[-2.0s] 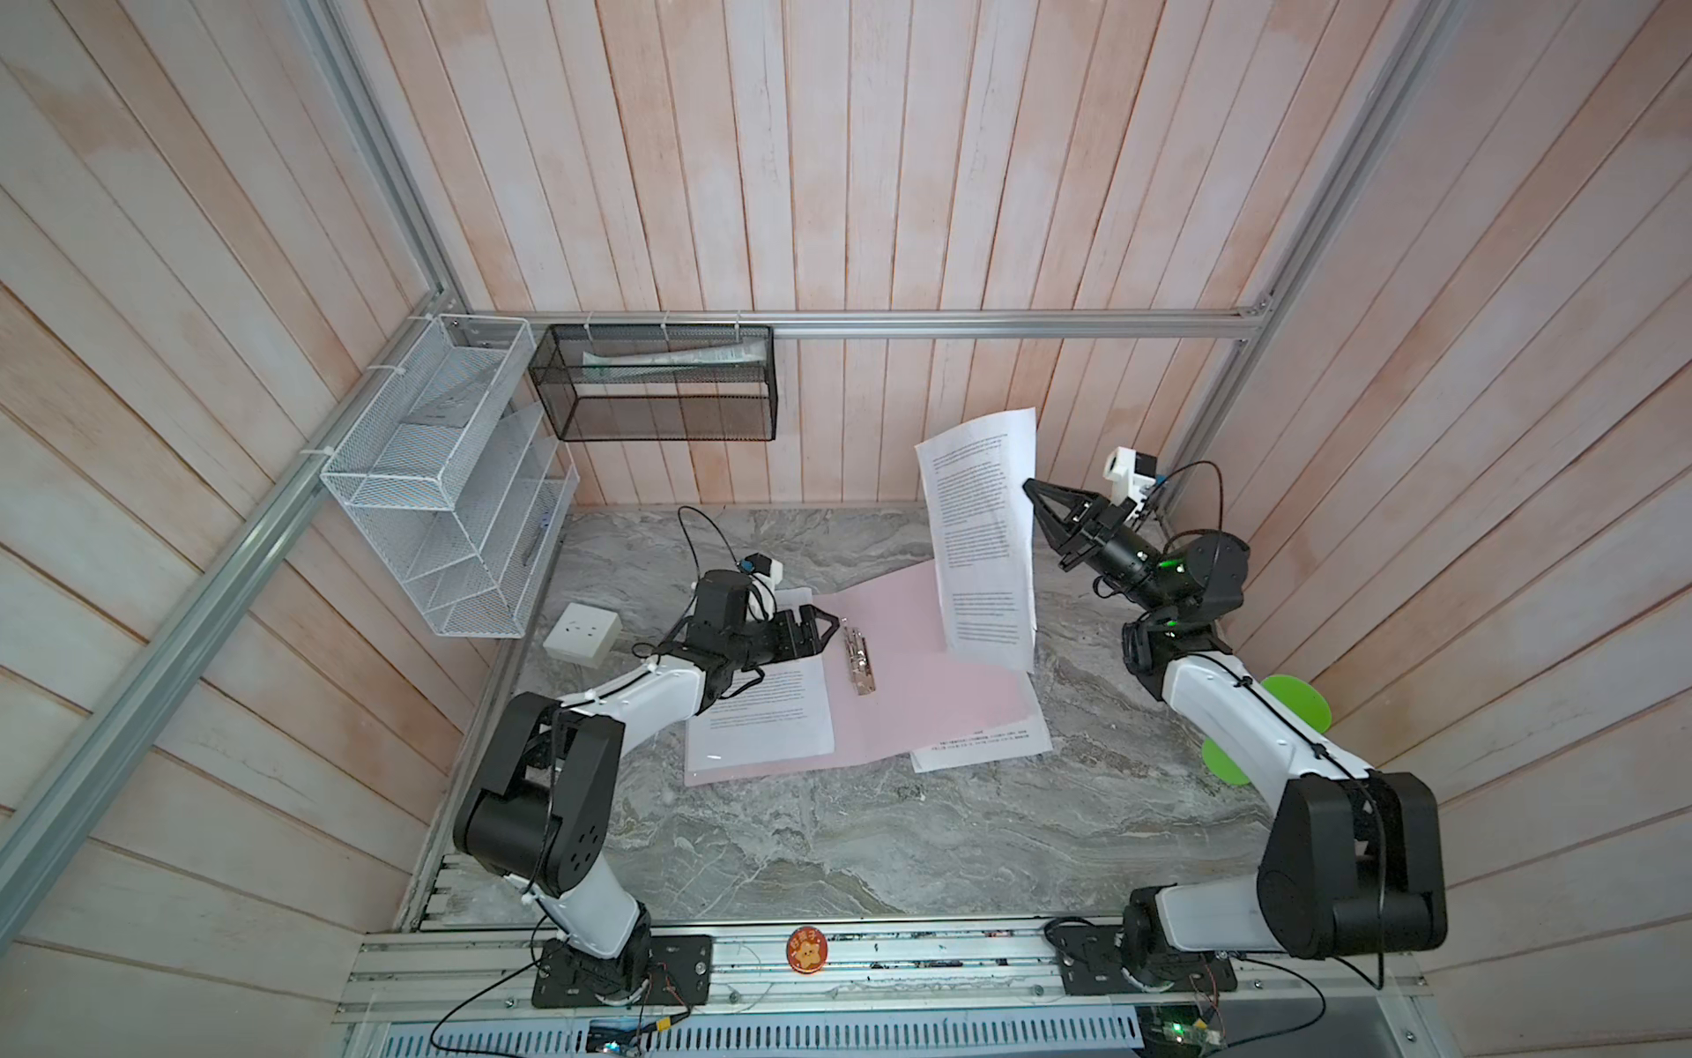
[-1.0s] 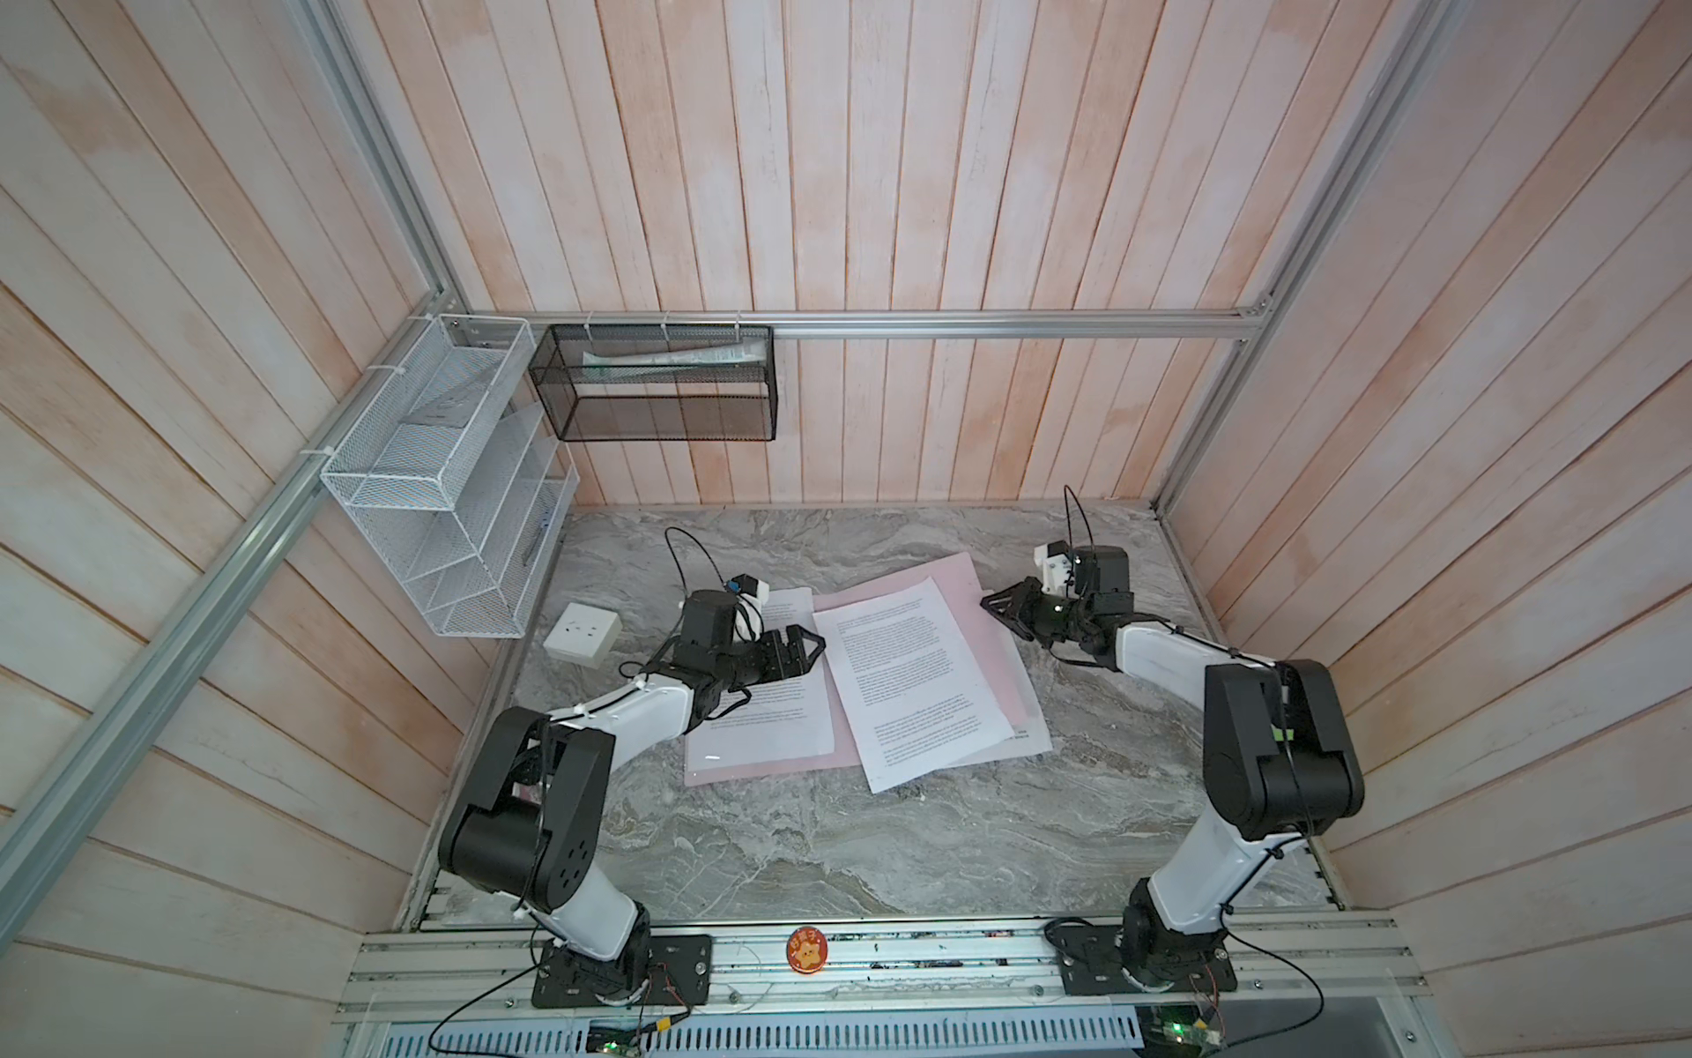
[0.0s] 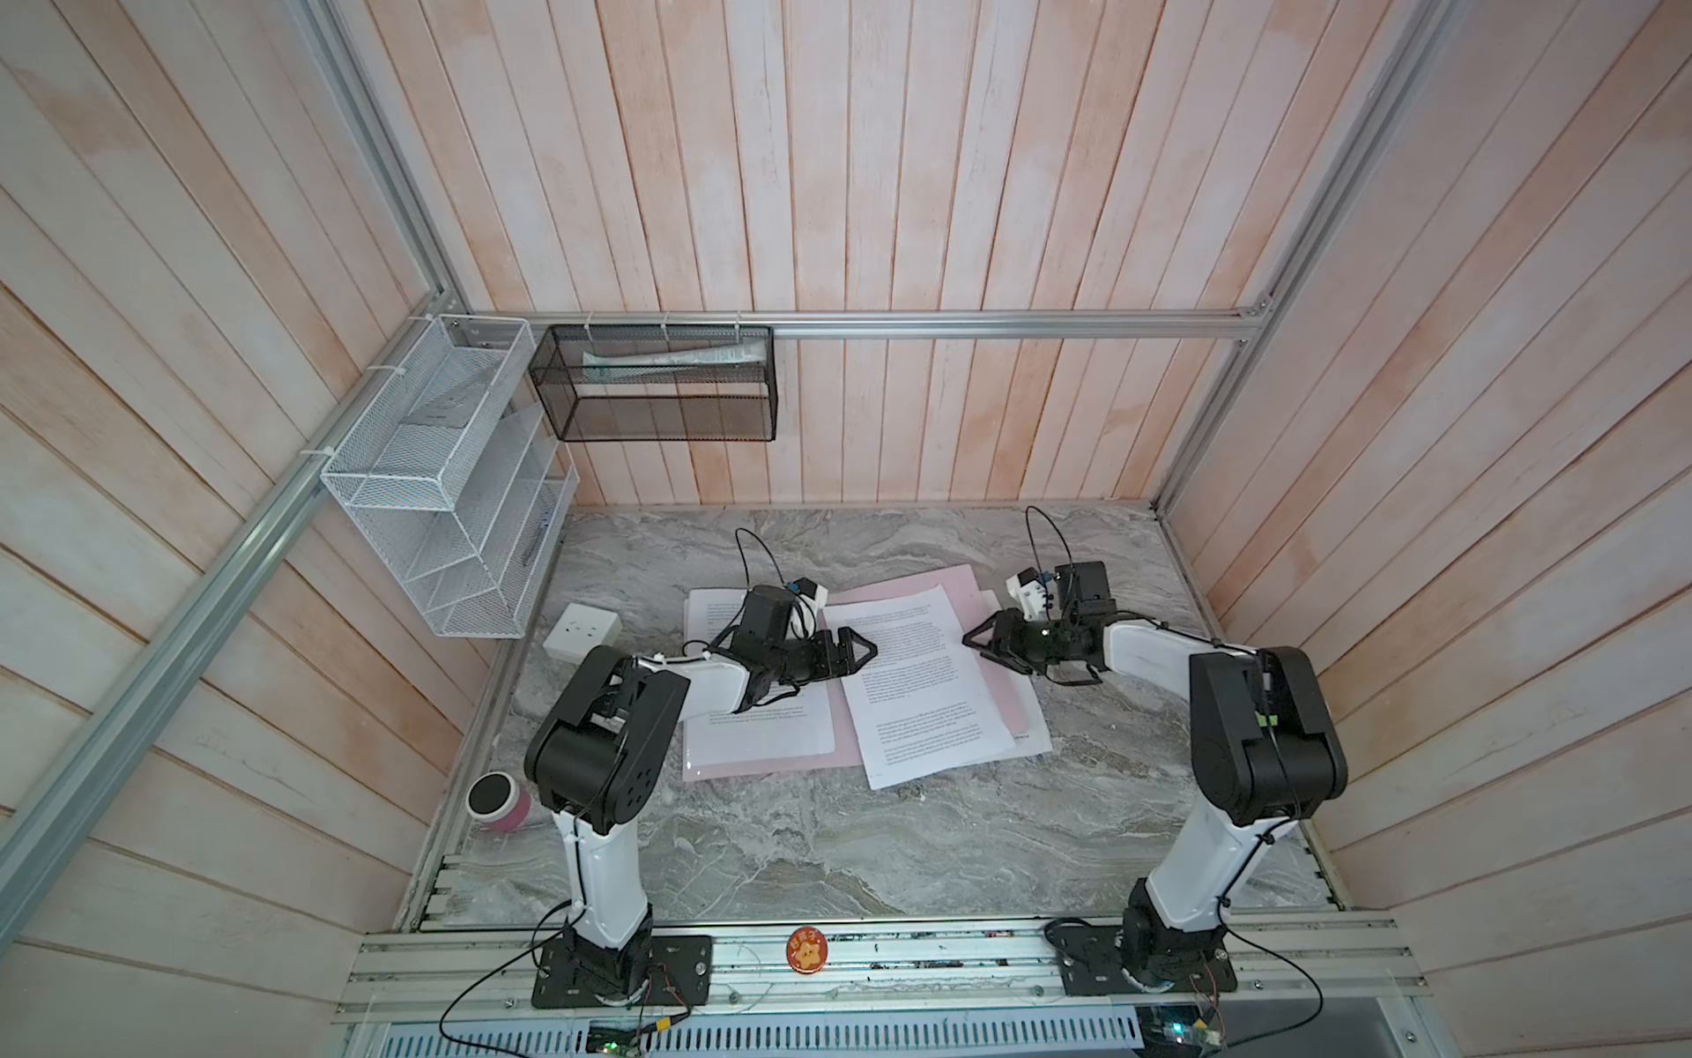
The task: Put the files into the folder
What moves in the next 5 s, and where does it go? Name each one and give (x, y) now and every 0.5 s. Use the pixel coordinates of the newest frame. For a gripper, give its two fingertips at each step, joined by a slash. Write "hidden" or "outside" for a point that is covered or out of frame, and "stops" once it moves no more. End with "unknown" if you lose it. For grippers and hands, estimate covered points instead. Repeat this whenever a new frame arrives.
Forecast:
paper sheet with dense text: (917, 685) (912, 693) (905, 692) (902, 686) (906, 674) (911, 670) (927, 667) (937, 667) stops
robot's left gripper: (839, 660)/(876, 650) (841, 665)/(874, 655) (855, 664)/(855, 664) (859, 649)/(859, 649) (871, 635)/(871, 635) (846, 631)/(879, 626) (812, 609)/(849, 603) (808, 623)/(846, 617) stops
robot's right gripper: (965, 640)/(980, 650) (954, 655)/(968, 666) (950, 656)/(960, 669) (957, 647)/(970, 661) (940, 640)/(947, 651) (934, 642)/(934, 642) (964, 637)/(964, 637) (973, 645)/(973, 645) (966, 637)/(966, 637) (950, 625)/(950, 625) (937, 619)/(955, 624)

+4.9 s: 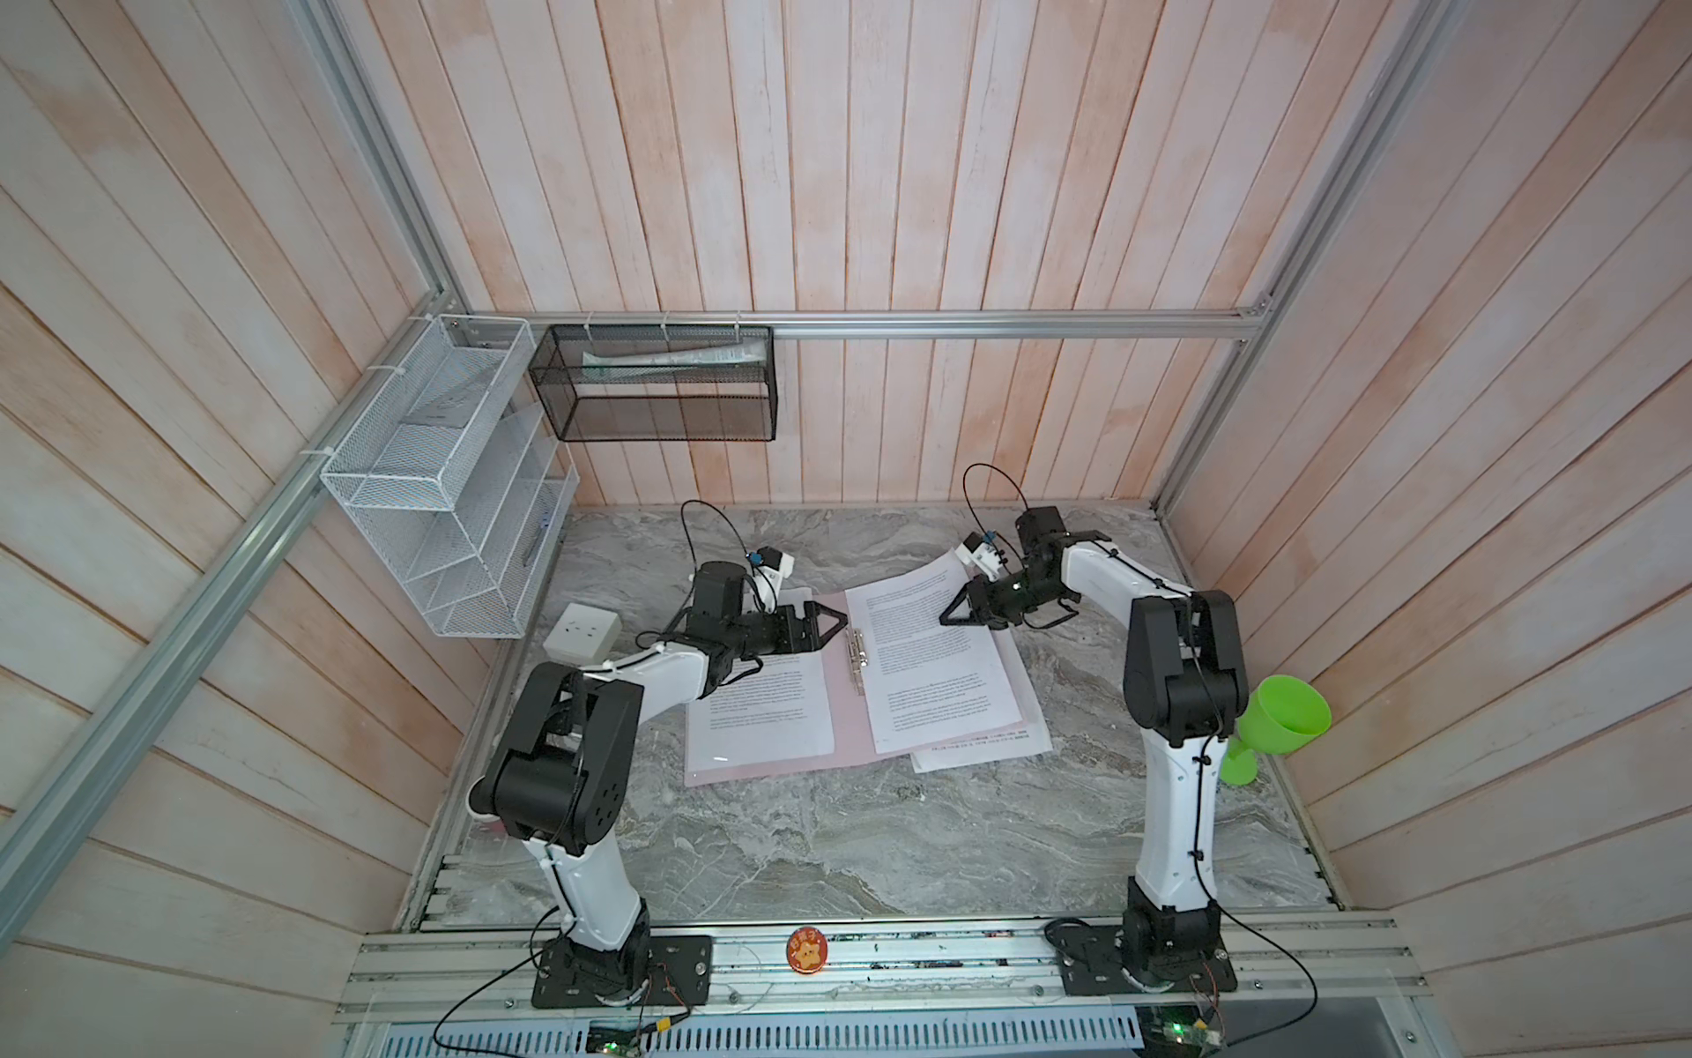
paper sheet with bold title: (965, 680) (965, 680) (965, 680) (965, 680) (963, 679) (955, 678) (957, 670) (981, 645) (1048, 576) (1032, 544) (967, 566)
robot's left gripper: (808, 624)/(846, 620) (808, 626)/(845, 620) (831, 636)/(869, 632) (833, 651)/(870, 647) (834, 659)/(871, 655) (836, 673)/(871, 668) (838, 669)/(871, 664) (834, 668)/(867, 661) (833, 668)/(866, 660) (825, 650)/(858, 640) (805, 640)/(840, 630)
robot's right gripper: (941, 621)/(950, 623) (987, 593)/(1017, 600) (1044, 661)/(1059, 672) (1033, 670)/(1044, 680) (1028, 673)/(1038, 682) (1003, 674)/(1009, 682) (1002, 681)/(1002, 681) (1033, 633)/(1033, 633) (1086, 560)/(1086, 560) (1063, 492)/(1063, 492) (1006, 556)/(1006, 556)

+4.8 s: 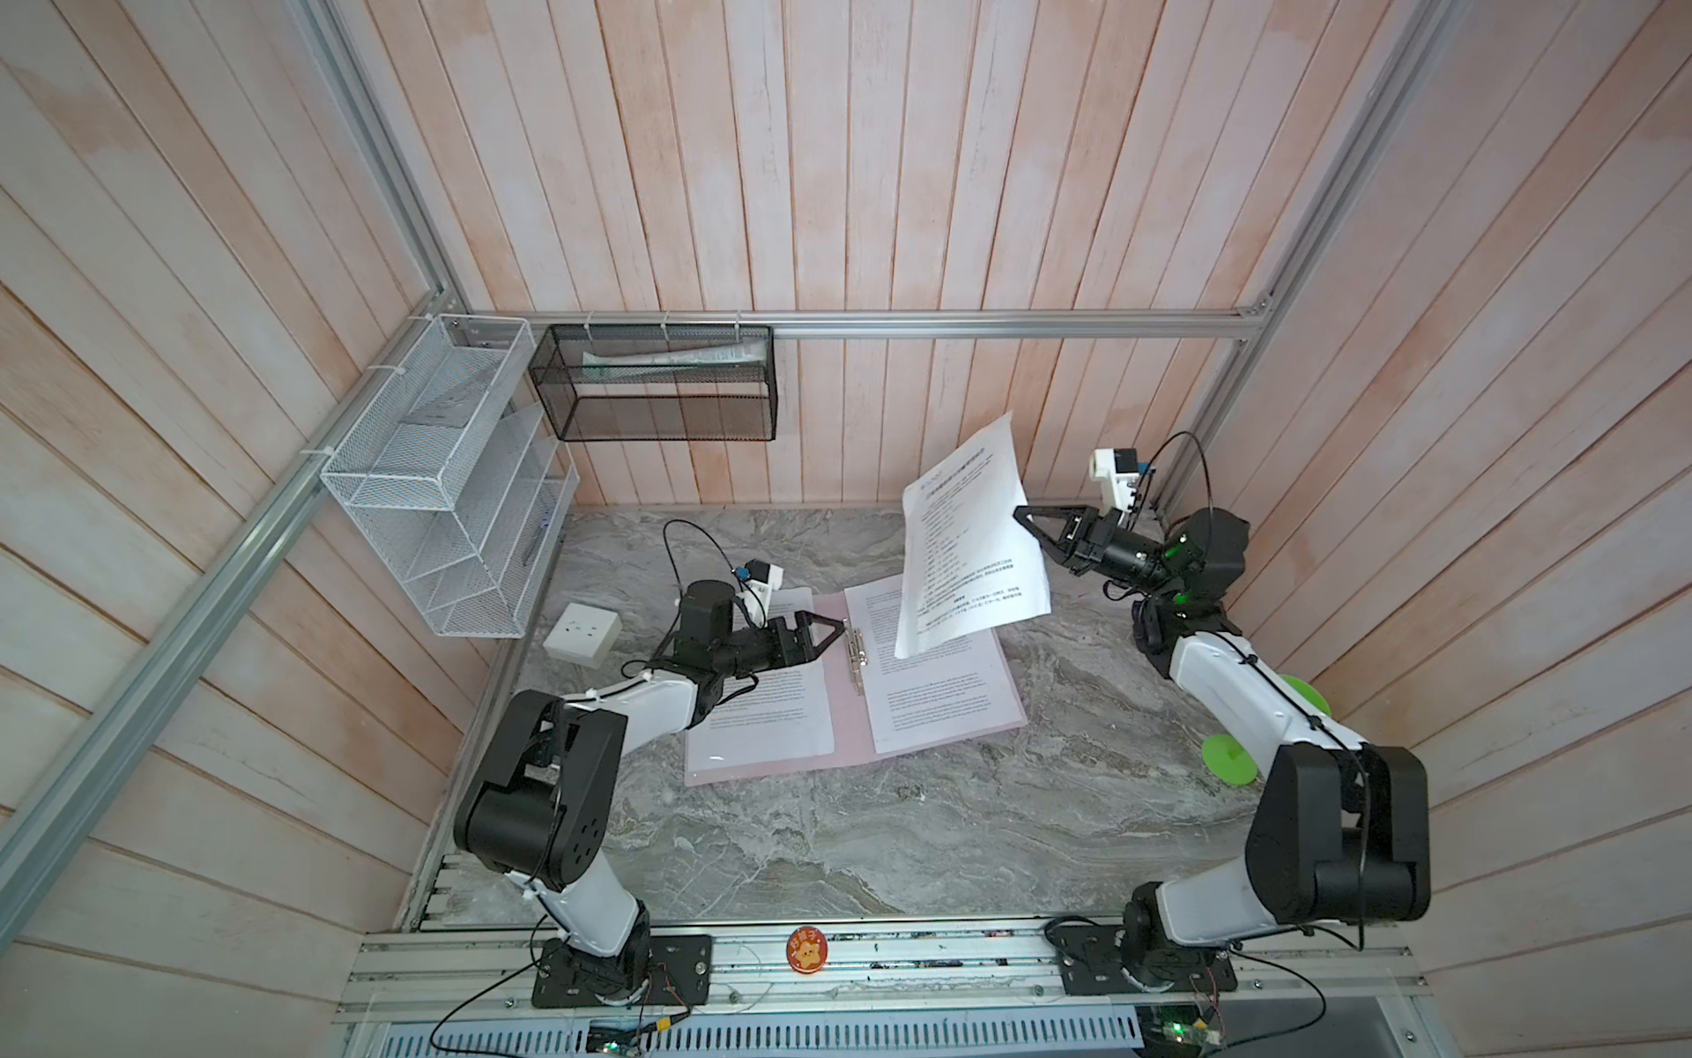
paper sheet with bold title: (970, 540) (961, 604) (952, 669) (953, 664) (951, 663) (944, 668) stops
robot's left gripper: (808, 637)/(842, 628) (803, 644)/(839, 634) (802, 647)/(838, 637) (801, 651)/(837, 640) (802, 652)/(838, 641) (800, 660)/(837, 649) (795, 646)/(833, 638) (791, 646)/(830, 637) (789, 646)/(830, 638) (789, 649)/(829, 640) (748, 630)/(790, 618)
robot's right gripper: (1017, 511)/(1017, 511) (998, 609)/(998, 609) (1014, 638)/(1014, 638) (1026, 622)/(1026, 622) (1013, 638)/(1015, 645) (975, 650)/(981, 657) (928, 766)/(942, 765) (958, 795)/(971, 794) (954, 766)/(967, 764) (952, 745)/(966, 742) (999, 621)/(1026, 624)

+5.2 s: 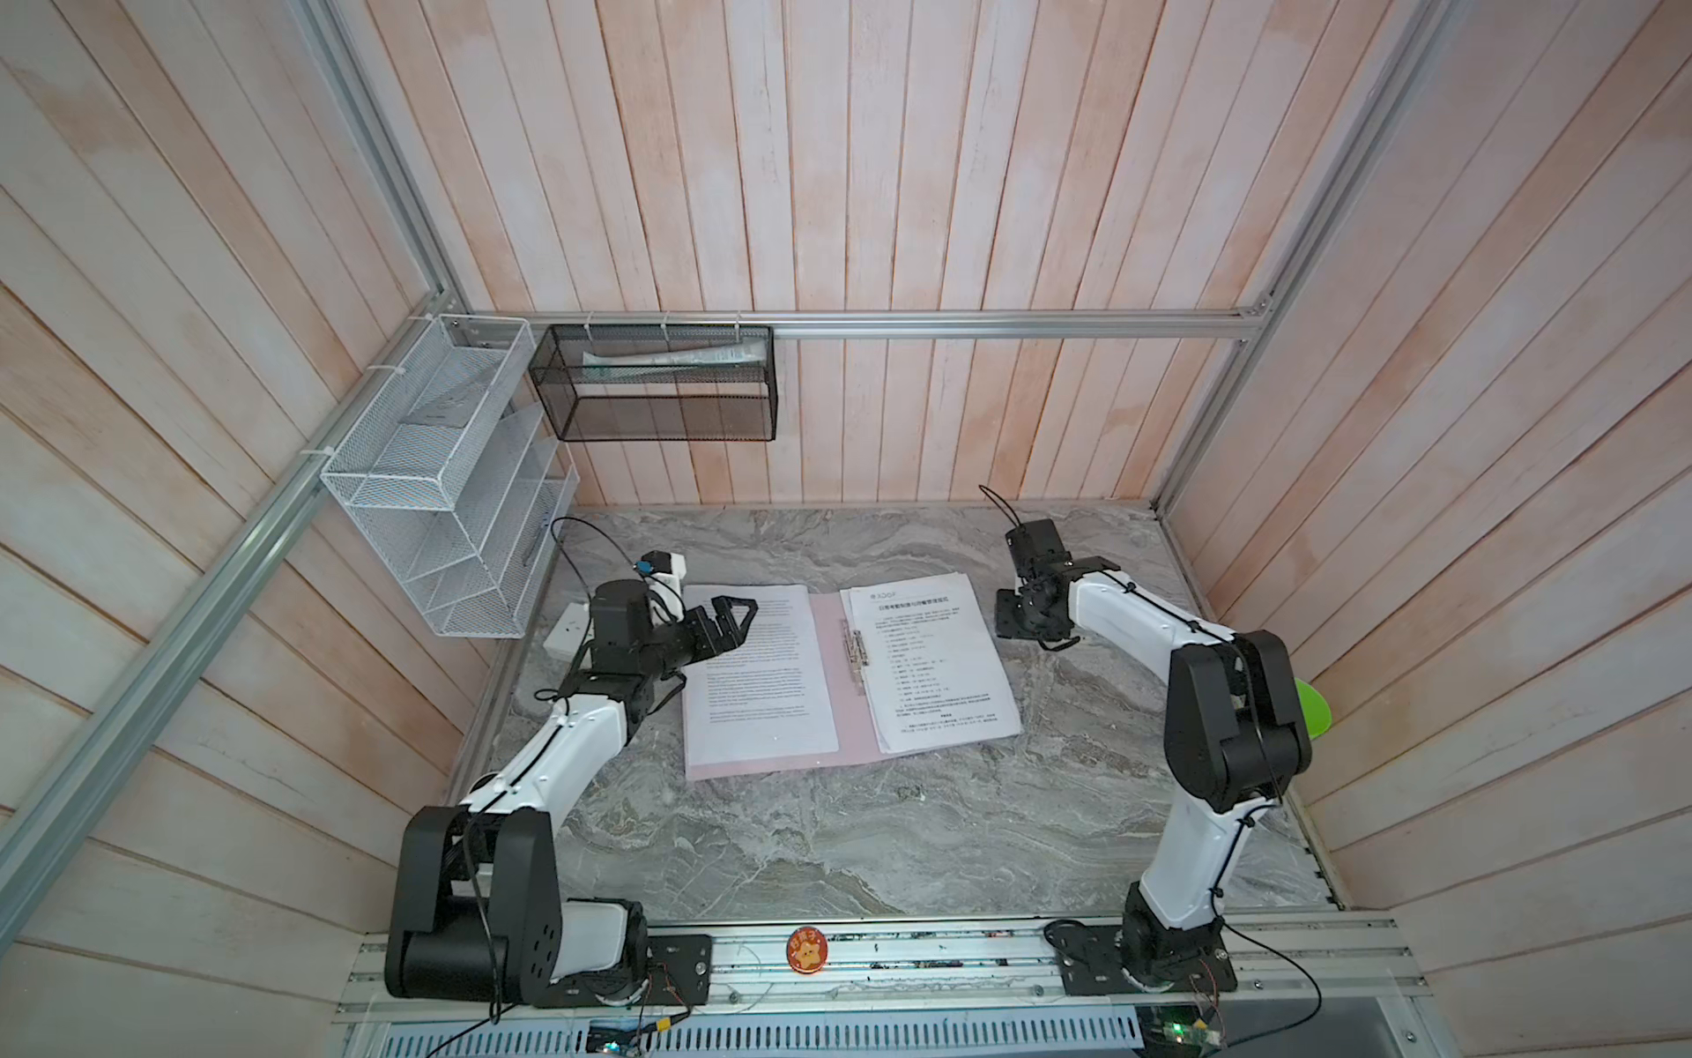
robot's left gripper: (711, 621)/(755, 606) (651, 679)/(697, 649) (680, 684)/(718, 657) (686, 659)/(721, 635) (686, 658)/(722, 634) (691, 660)/(724, 635) (691, 687)/(721, 663) (696, 684)/(708, 675) (706, 681)/(706, 681) (721, 683)/(721, 683) (721, 684)/(721, 684)
robot's right gripper: (1005, 624)/(1032, 626) (1024, 624)/(1050, 627) (1010, 640)/(1035, 643) (980, 647)/(1005, 649) (990, 636)/(1015, 639) (976, 603)/(998, 607) (918, 611)/(930, 615) (903, 601)/(913, 604) (882, 596)/(892, 599) (870, 586)/(880, 589) (864, 597)/(873, 598)

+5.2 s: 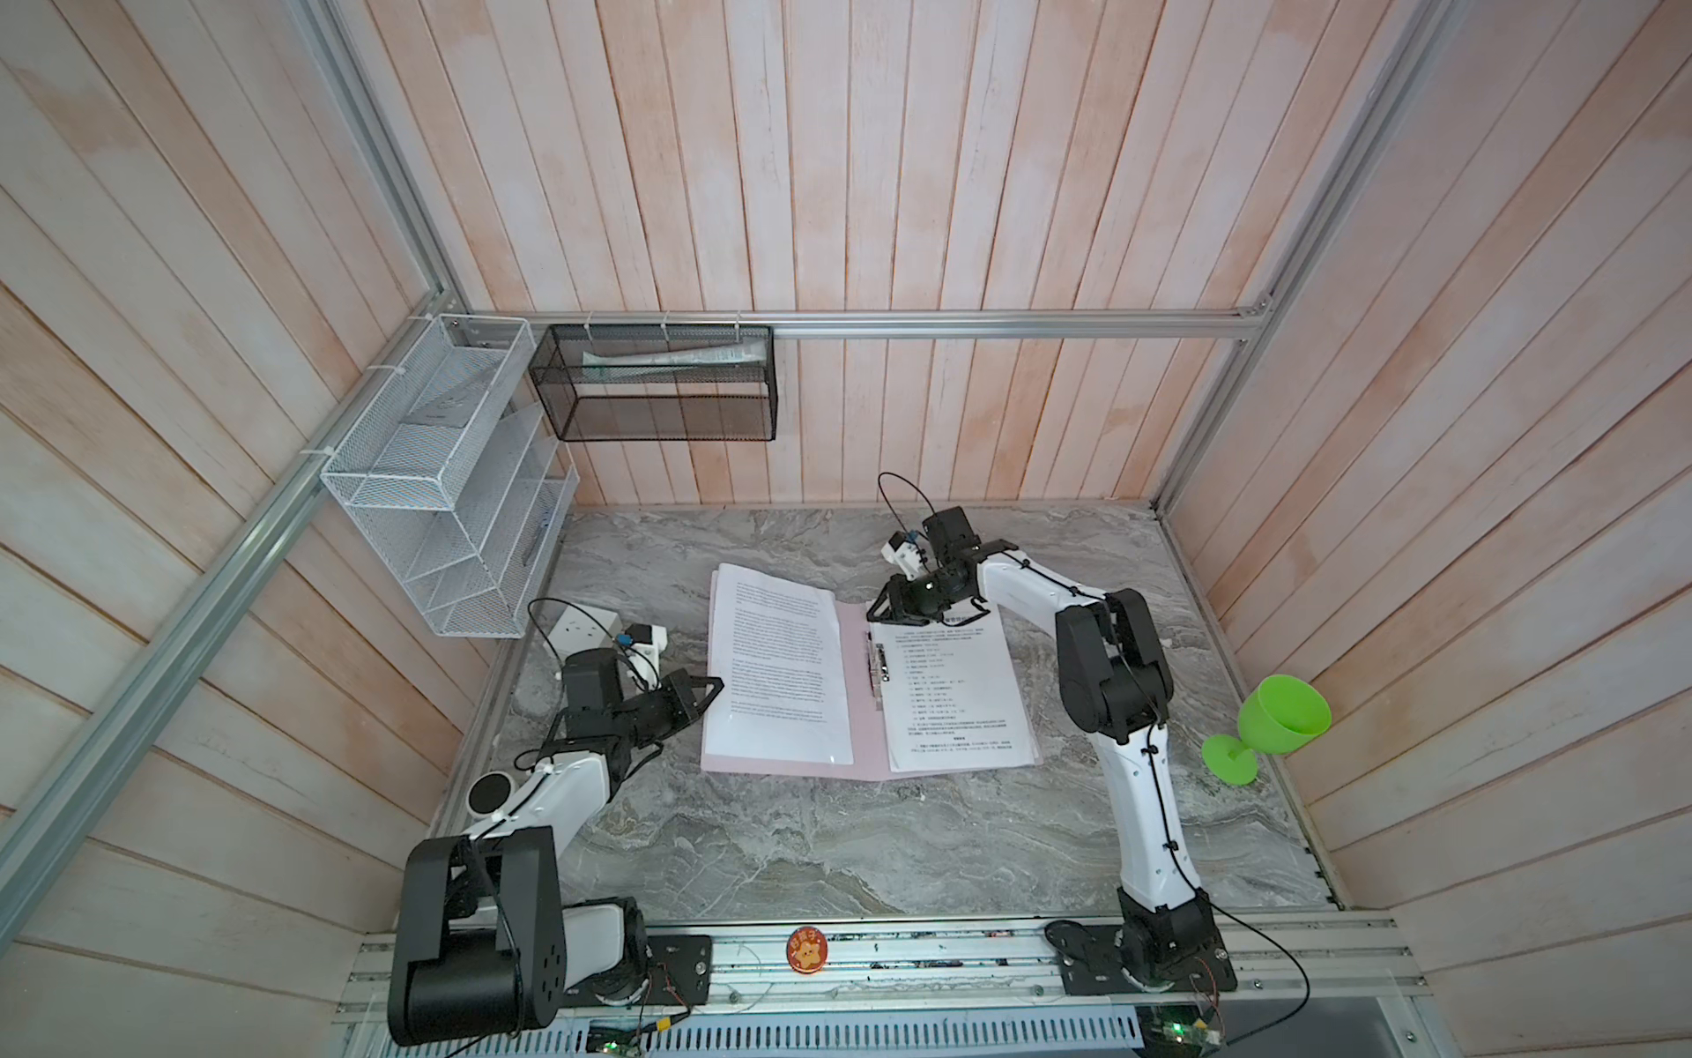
robot's right gripper: (867, 617)/(877, 618) (874, 611)/(885, 613) (984, 586)/(1008, 593) (986, 611)/(1010, 618) (978, 607)/(1000, 614) (969, 609)/(992, 615) (988, 655)/(999, 657) (959, 798)/(959, 798) (951, 807)/(951, 807) (934, 785)/(934, 785) (928, 777)/(928, 777)

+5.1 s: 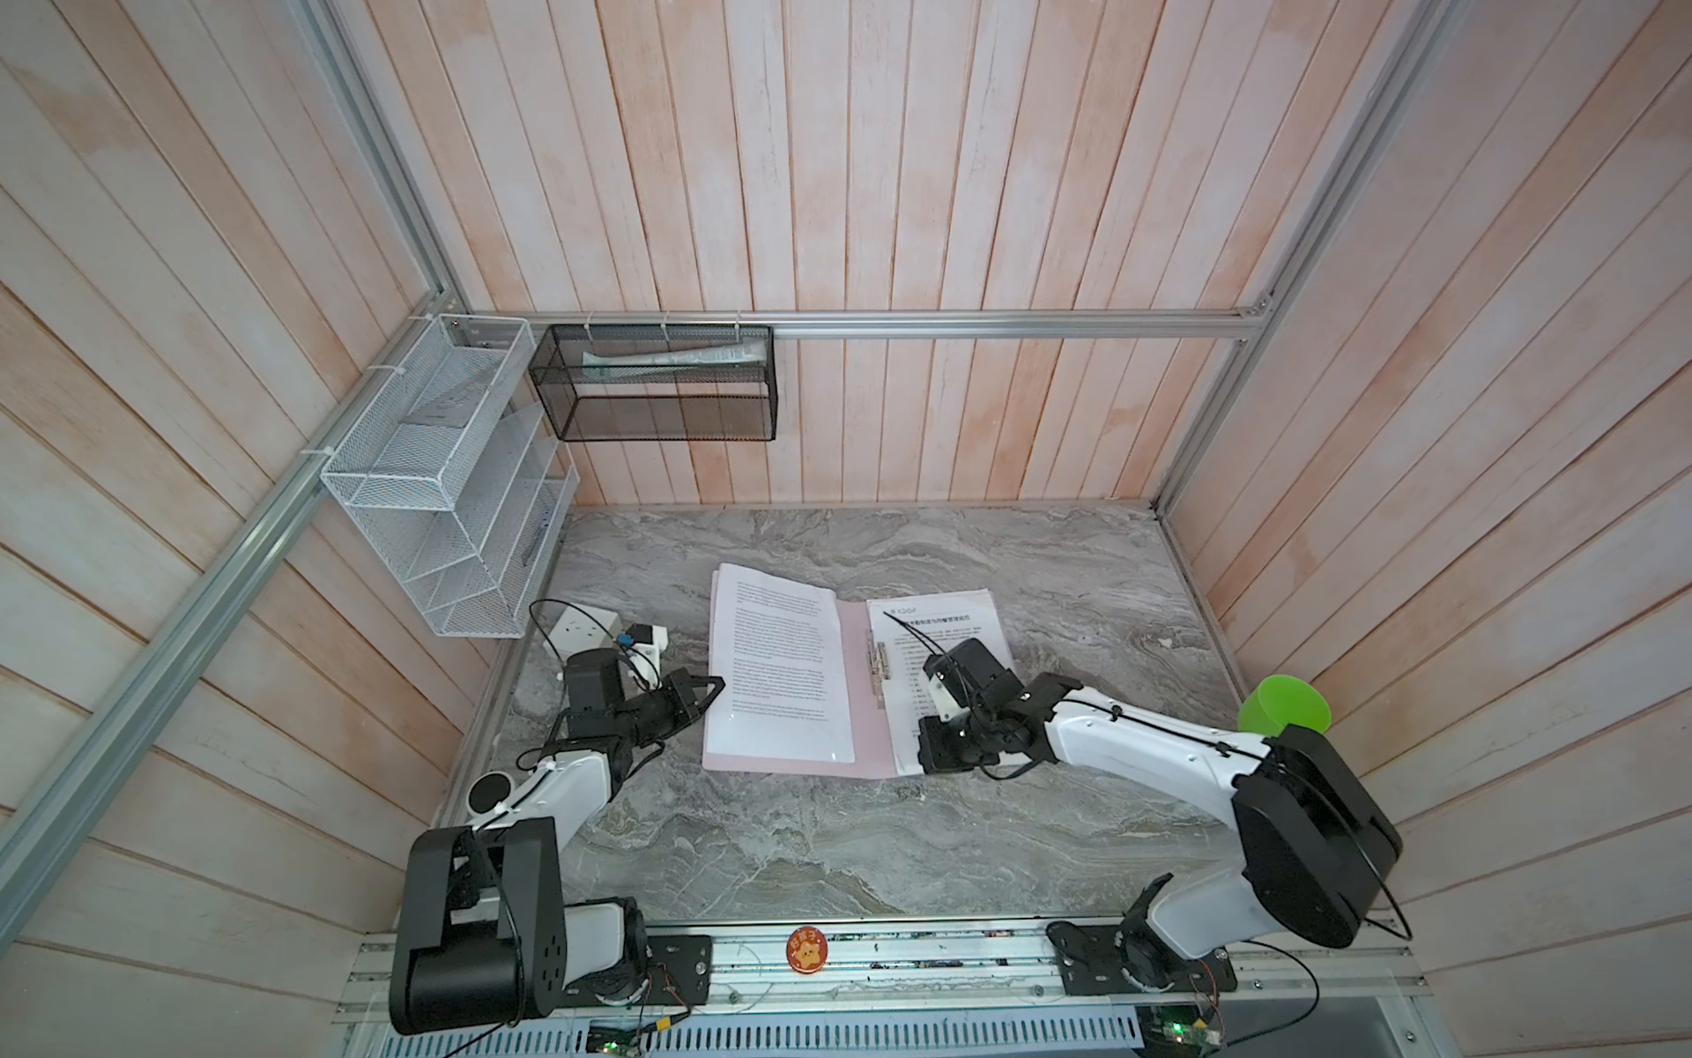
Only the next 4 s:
robot's right gripper: (921, 758)/(921, 758) (878, 625)/(891, 626) (869, 622)/(878, 624) (861, 627)/(871, 629) (847, 624)/(856, 626) (859, 628)/(868, 630) (857, 635)/(865, 637) (846, 628)/(854, 630) (872, 641)/(881, 644)

